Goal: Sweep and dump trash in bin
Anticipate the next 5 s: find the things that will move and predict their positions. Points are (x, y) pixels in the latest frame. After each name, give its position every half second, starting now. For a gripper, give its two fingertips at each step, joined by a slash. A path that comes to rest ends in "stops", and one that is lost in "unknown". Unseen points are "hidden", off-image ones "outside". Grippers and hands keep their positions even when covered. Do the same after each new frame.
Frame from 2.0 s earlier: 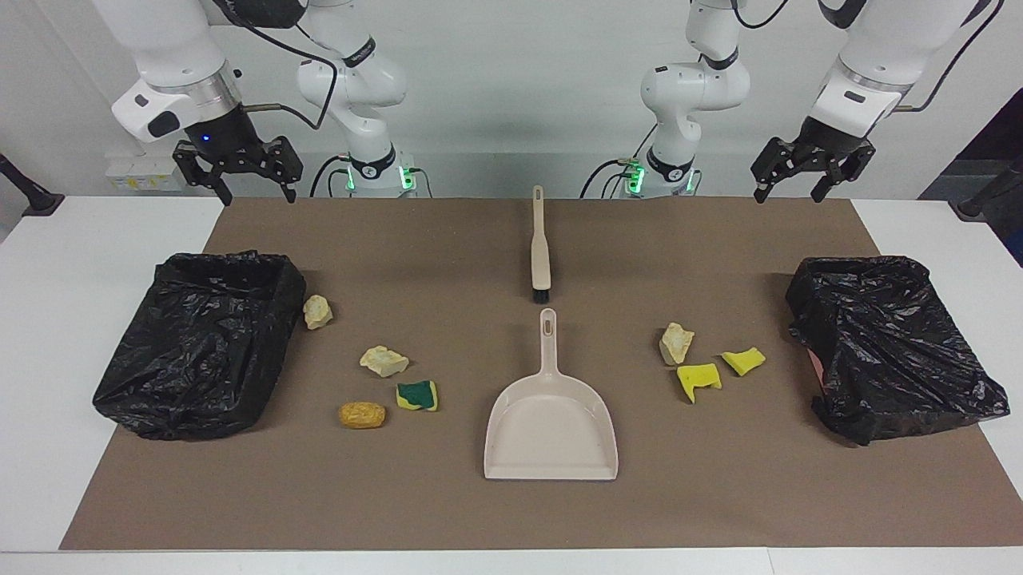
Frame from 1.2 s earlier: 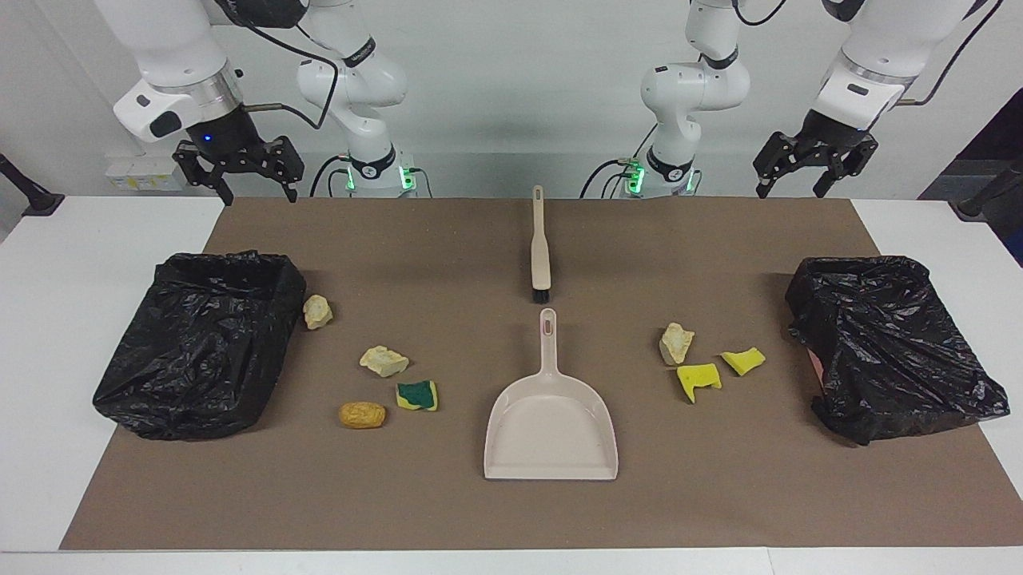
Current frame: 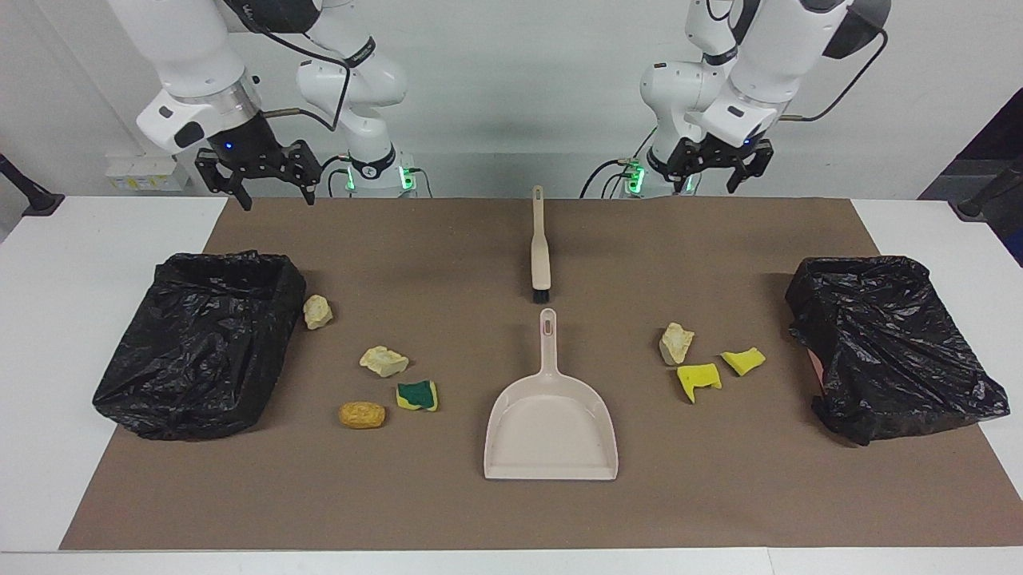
beige dustpan: (550, 417) (550, 417) (550, 417) (550, 417) (550, 417) (549, 417) (543, 420) (533, 402) (535, 353) (532, 321) (529, 321)
beige hand brush: (540, 249) (540, 249) (540, 249) (540, 249) hidden hidden (567, 248) (629, 244) (725, 275) (776, 323) (773, 347)
robot's left gripper: (635, 191)/(682, 192) (572, 194)/(614, 197) (531, 211)/(569, 213) (526, 216)/(562, 217) (525, 214)/(555, 216) (536, 217)/(546, 218) (551, 218)/(562, 218) (614, 191)/(625, 191) (710, 226)/(722, 225) (756, 286)/(768, 284) (741, 308)/(752, 306)
robot's right gripper: (285, 227)/(341, 220) (356, 287)/(409, 280) (435, 327)/(485, 322) (496, 346)/(545, 344) (529, 357)/(560, 355) (532, 353)/(561, 351) (528, 348)/(543, 347) (494, 325)/(510, 321) (478, 295)/(490, 286) (468, 287)/(475, 275) (470, 305)/(474, 293)

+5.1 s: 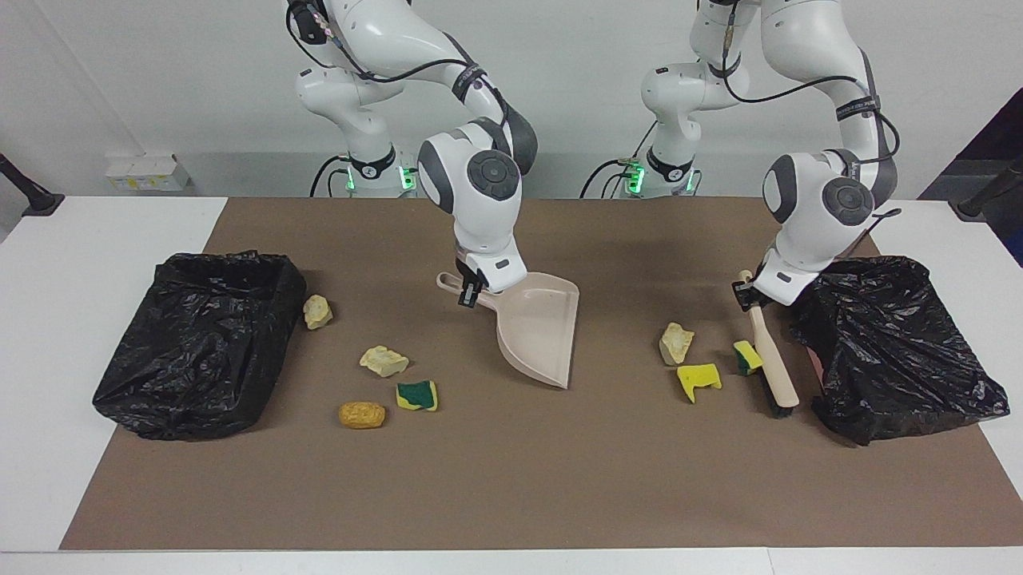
beige dustpan: (529, 323) (532, 325) (541, 333) (543, 335) (537, 339) (513, 339) (450, 321) (314, 315) (163, 318) (127, 327) (133, 316)
beige hand brush: (770, 351) (722, 347) (610, 316) (597, 308) (642, 288) (647, 281) (606, 276) (587, 270) stops
yellow sponge piece: (699, 380) (684, 381) (569, 350) (546, 331) (536, 342) (511, 342) (448, 324) (317, 319) (162, 318) (128, 326) (145, 319)
small yellow sponge piece: (746, 358) (699, 350) (592, 316) (562, 313) (553, 327) (530, 326) (468, 305) (339, 299) (189, 302) (160, 316) (185, 318)
large bread chunk: (676, 343) (675, 343) (583, 311) (571, 301) (567, 316) (545, 312) (482, 289) (360, 281) (222, 294) (196, 311) (219, 311)
robot's left gripper: (729, 307)/(740, 306) (667, 295)/(679, 295) (596, 271)/(607, 273) (589, 264)/(599, 265) (619, 243)/(629, 242) (613, 242)/(623, 241) (575, 227)/(585, 226) (571, 235)/(582, 235) (570, 235)/(581, 234) (574, 242)/(610, 238) (658, 251)/(699, 249)
robot's right gripper: (472, 308)/(475, 295) (479, 320)/(481, 307) (483, 327)/(485, 315) (484, 330)/(485, 318) (474, 336)/(475, 323) (412, 334)/(413, 319) (315, 321)/(316, 306) (198, 311)/(202, 296) (76, 296)/(89, 283) (35, 281)/(50, 269) (35, 271)/(50, 258)

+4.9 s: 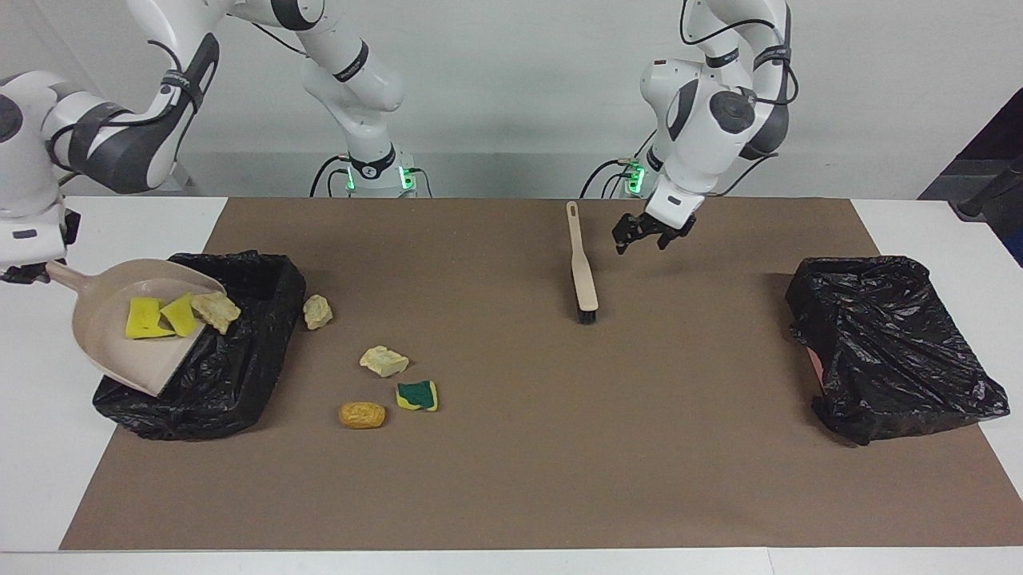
beige dustpan: (134, 318) (125, 310) (104, 292) (94, 285) (86, 283) (98, 287) (197, 301) (293, 315) (340, 351) (393, 378) (485, 401)
yellow sponge piece: (145, 319) (144, 315) (139, 297) (137, 292) (139, 291) (179, 312) hidden (181, 313) stops
small yellow sponge piece: (179, 315) (209, 331) (208, 345) (206, 348) (206, 348) (206, 348) hidden (206, 348) stops
large bread chunk: (216, 310) (232, 315) (246, 319) stops
robot's left gripper: (642, 252)/(681, 249) (710, 237)/(754, 236) (745, 238)/(792, 236) (777, 212)/(828, 210) (776, 200)/(827, 199) stops
robot's right gripper: (37, 275)/(51, 262) (18, 246)/(35, 233) (6, 222)/(23, 209) (2, 221)/(18, 206) outside/(11, 200) (11, 221)/(26, 206) (107, 251)/(119, 236) (207, 276)/(218, 262) (276, 300)/(291, 289) (397, 314)/(414, 309) (496, 334)/(511, 333)

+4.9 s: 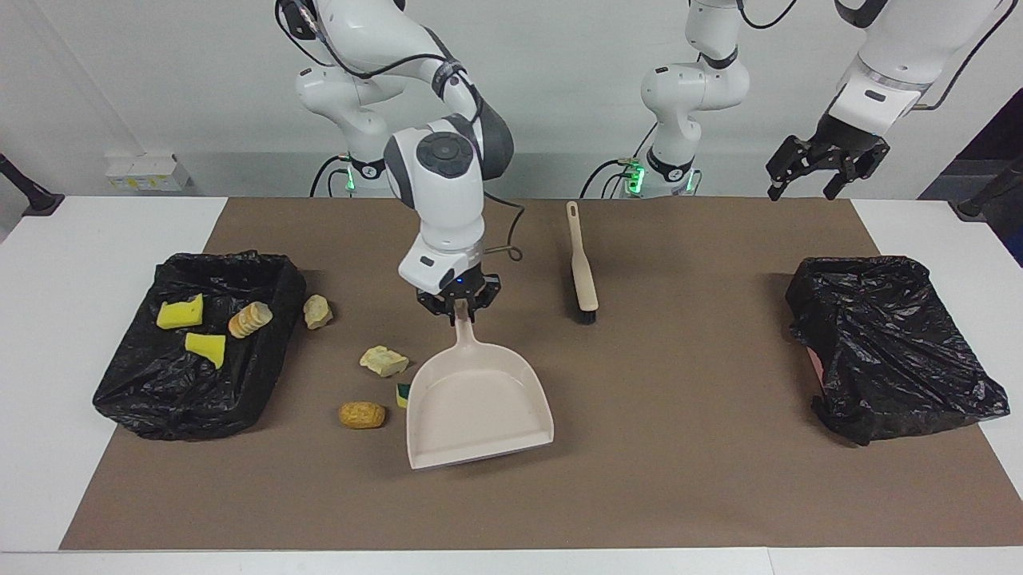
beige dustpan: (476, 398) (522, 414) (537, 421) stops
robot's left gripper: (776, 196)/(828, 195) (776, 196)/(828, 195) (776, 196)/(828, 195) (776, 196)/(828, 195) (774, 196)/(825, 195) (721, 238)/(774, 239) (653, 280)/(704, 282) (606, 328)/(655, 324) (550, 351)/(595, 345) (508, 348)/(552, 345) (523, 353)/(551, 350)
robot's right gripper: (481, 329)/(497, 327) (522, 354)/(537, 353) (507, 345)/(554, 342) (505, 291)/(553, 289) (537, 246)/(581, 244) (552, 234)/(591, 229) (556, 231)/(585, 227) (562, 229)/(588, 226) (563, 229)/(586, 226) (566, 231)/(580, 230) (567, 231)/(578, 230)

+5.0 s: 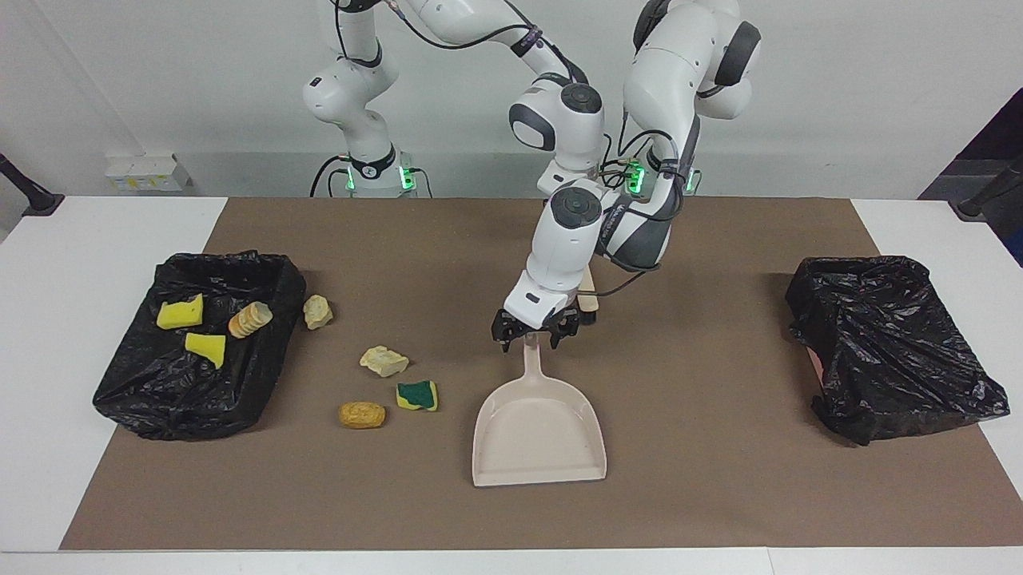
beige dustpan: (537, 422) (544, 420) (572, 413) (610, 397) (646, 369) (658, 347) (636, 352) (637, 356) (638, 358) (636, 356) (625, 349)
beige hand brush: (583, 268) hidden hidden (470, 273) (413, 287) (334, 268) (336, 271) (373, 284) (397, 287) (347, 316) (340, 360)
small bread chunk: (317, 311) (317, 311) (317, 311) (317, 311) (317, 311) (316, 312) (314, 315) (335, 324) (368, 326) stops
robot's left gripper: (523, 353)/(553, 350) (521, 349)/(543, 347) (543, 345)/(558, 345) (627, 327)/(644, 330) (687, 286)/(702, 294) (706, 297)/(717, 307) (684, 304)/(695, 314) (673, 298)/(702, 321) (670, 298)/(700, 322) (683, 308)/(694, 318) (674, 306)/(683, 317)
robot's right gripper: (567, 231)/(578, 231) (563, 214)/(574, 215) (534, 208)/(544, 211) (487, 235)/(497, 240) (406, 238)/(416, 244) (361, 217)/(371, 224) (359, 227)/(369, 233) (395, 243)/(406, 245) (397, 236)/(409, 238) (349, 263)/(362, 265) (325, 314)/(338, 312)

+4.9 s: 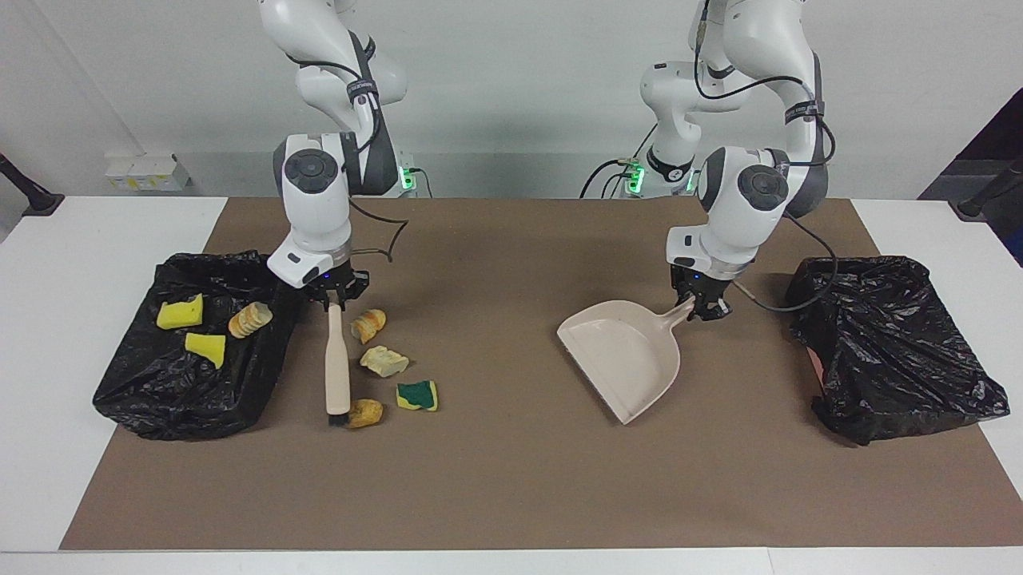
beige dustpan: (628, 350) (613, 344) (596, 336) (577, 326) stops
beige hand brush: (337, 359) (353, 361) (370, 361) (394, 360) (439, 366) (510, 335) (502, 324) (400, 322) (347, 298) (346, 285) (374, 303)
small bread chunk: (368, 326) (368, 326) (368, 326) (368, 326) (368, 326) (368, 326) (368, 326) (368, 326) (368, 326) (368, 326) (389, 332)
pale yellow crumpled chunk: (384, 361) (385, 361) (392, 358) (411, 348) stops
green and yellow sponge: (417, 395) (417, 395) (427, 391) (466, 376) (489, 363) (532, 335) (561, 314) stops
golden bread roll: (363, 414) (371, 413) (389, 411) (439, 405) (478, 393) (554, 361) (596, 325) stops
robot's left gripper: (680, 307)/(690, 318) (658, 300)/(666, 311) (636, 292)/(643, 303) stops
robot's right gripper: (328, 309)/(341, 308) (350, 315)/(363, 312) (379, 306)/(392, 302) (355, 327)/(368, 324) (418, 323)/(430, 319) (486, 291)/(496, 286) (480, 264)/(492, 260) (394, 276)/(406, 276) (368, 249)/(379, 253) (365, 239)/(375, 243) (383, 259)/(394, 261)

